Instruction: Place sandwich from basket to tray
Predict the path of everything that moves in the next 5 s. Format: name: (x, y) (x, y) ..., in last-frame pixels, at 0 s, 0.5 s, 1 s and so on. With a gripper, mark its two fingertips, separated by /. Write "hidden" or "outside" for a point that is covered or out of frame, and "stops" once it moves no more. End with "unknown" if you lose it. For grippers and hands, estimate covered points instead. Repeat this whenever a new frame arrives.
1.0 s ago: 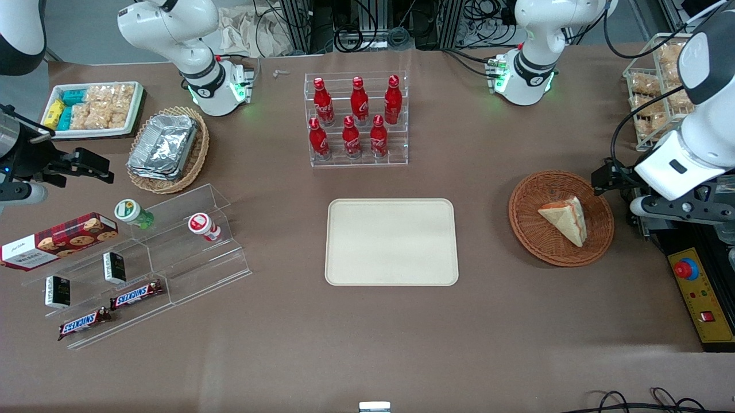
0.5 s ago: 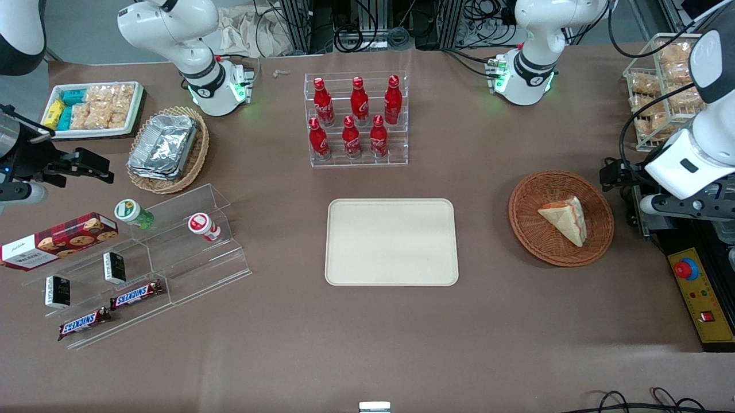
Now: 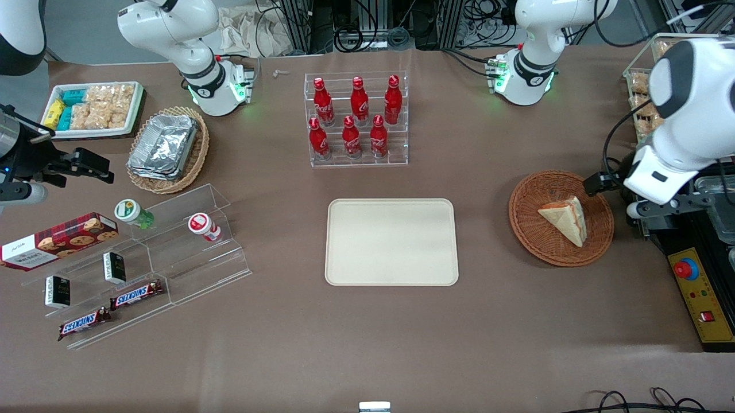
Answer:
triangular wrapped sandwich: (565, 218) (565, 218) (565, 218) (565, 218) (578, 209) (594, 198) (574, 196) (466, 227) (443, 257) (442, 260) (440, 262)
gripper: (589, 194)/(629, 187) (581, 202)/(608, 183) (568, 218)/(586, 197) (559, 218)/(574, 198) (564, 215)/(570, 207) (599, 195)/(605, 190) (568, 175)/(576, 172) (465, 205)/(473, 204) (441, 232)/(448, 232) (439, 240)/(448, 239) (438, 245)/(469, 237)

